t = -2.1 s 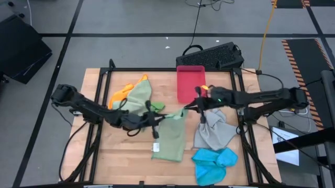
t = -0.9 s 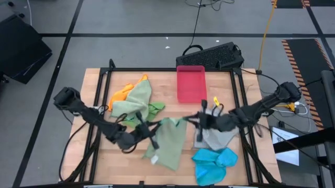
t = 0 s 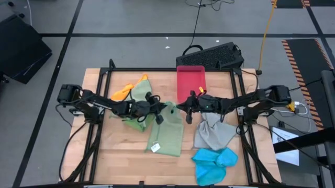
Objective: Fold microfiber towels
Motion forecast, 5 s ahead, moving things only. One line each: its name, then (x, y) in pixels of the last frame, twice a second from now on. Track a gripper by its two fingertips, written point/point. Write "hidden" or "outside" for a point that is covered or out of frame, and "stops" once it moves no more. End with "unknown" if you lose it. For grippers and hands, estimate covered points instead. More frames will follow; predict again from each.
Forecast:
robot's left gripper: (167, 105)/(168, 105) (170, 110)/(170, 110) (170, 109)/(171, 113) (169, 112)/(170, 112) (168, 111)/(169, 115) (152, 112)/(154, 120) (150, 107)/(151, 111) (153, 105)/(154, 109) (155, 107)/(155, 108) stops

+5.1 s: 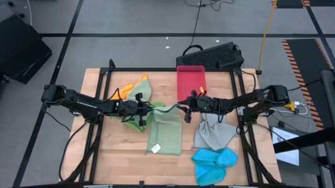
pale green towel with white tag: (165, 130) (165, 131) (164, 130) (164, 129) (163, 128) (164, 129) (165, 134) (166, 137) (167, 137) stops
robot's left gripper: (154, 109)/(154, 109) (154, 108)/(154, 109) (154, 104)/(154, 104) (153, 101)/(153, 101) (152, 99)/(152, 100) (152, 101)/(153, 102) (148, 96)/(151, 101) (138, 96)/(141, 100) (143, 96)/(145, 99) (145, 97)/(147, 100) (141, 89)/(144, 92)
robot's right gripper: (176, 106)/(177, 103) (177, 106)/(178, 103) (174, 122)/(175, 120) (164, 137)/(164, 137) (167, 137)/(167, 137) (172, 144)/(172, 144) (174, 148)/(174, 148) (176, 150)/(176, 150) (173, 150)/(173, 150) (175, 146)/(175, 146) (174, 135)/(174, 131)

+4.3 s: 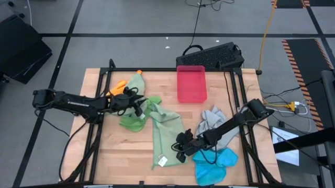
pale green towel: (130, 97) (130, 98) (130, 98) (131, 100) (133, 103) (133, 105) (133, 107) (133, 107) (133, 108) (134, 110) (134, 111)
robot's left gripper: (144, 96)/(146, 100) (144, 94)/(146, 97) (142, 90)/(145, 93) (148, 99)/(150, 101) (150, 97)/(152, 100) (151, 103)/(153, 107) (148, 100)/(153, 106) (150, 101)/(154, 110) (153, 104)/(156, 113) (159, 105)/(161, 113) (155, 110)/(158, 117)
robot's right gripper: (174, 147)/(174, 147) (174, 138)/(175, 136) (172, 122)/(172, 119) (177, 112)/(178, 109) (181, 117)/(182, 114) (184, 121)/(186, 118) (185, 118)/(187, 115) (185, 120)/(188, 116) (183, 113)/(187, 109) (178, 115)/(181, 109) (174, 119)/(177, 111)

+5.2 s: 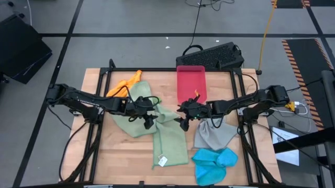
robot's left gripper: (155, 110)/(158, 116) (154, 109)/(157, 116) (145, 107)/(149, 113) (141, 107)/(145, 113) (132, 106)/(137, 111) (132, 105)/(137, 110) (134, 105)/(138, 110) (134, 106)/(138, 111) (135, 105)/(139, 111) (148, 104)/(151, 112) (154, 106)/(157, 114)
robot's right gripper: (174, 119)/(177, 111) (173, 115)/(176, 107) (168, 119)/(170, 112) (169, 120)/(171, 112) (170, 115)/(171, 107) (165, 119)/(166, 112) (165, 120)/(166, 115) (165, 117)/(165, 117) (166, 116)/(166, 116) (169, 111)/(169, 111) (173, 106)/(173, 106)

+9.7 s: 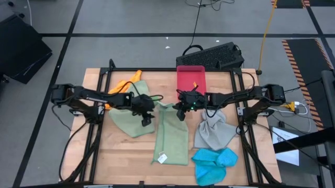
pale green towel with white tag: (171, 135) (171, 135) (171, 136) (171, 136) (171, 135) (171, 135) (171, 134) (171, 134) (170, 132) (170, 130) (169, 126)
robot's left gripper: (153, 111)/(154, 117) (159, 107)/(159, 113) (159, 108)/(159, 112) (155, 117)/(155, 117) (152, 109)/(152, 109) (153, 108)/(154, 111) (157, 107)/(158, 110) (156, 106)/(156, 107) (154, 106)/(155, 106) (154, 101)/(154, 101) (151, 94)/(154, 98)
robot's right gripper: (173, 106)/(173, 106) (173, 106)/(173, 106) (172, 106)/(173, 106) (168, 114)/(168, 114) (169, 107)/(169, 107) (170, 107)/(170, 107) (170, 106)/(170, 106) (171, 105)/(171, 105) (173, 107)/(175, 104) (173, 113)/(175, 110) (178, 120)/(180, 117)

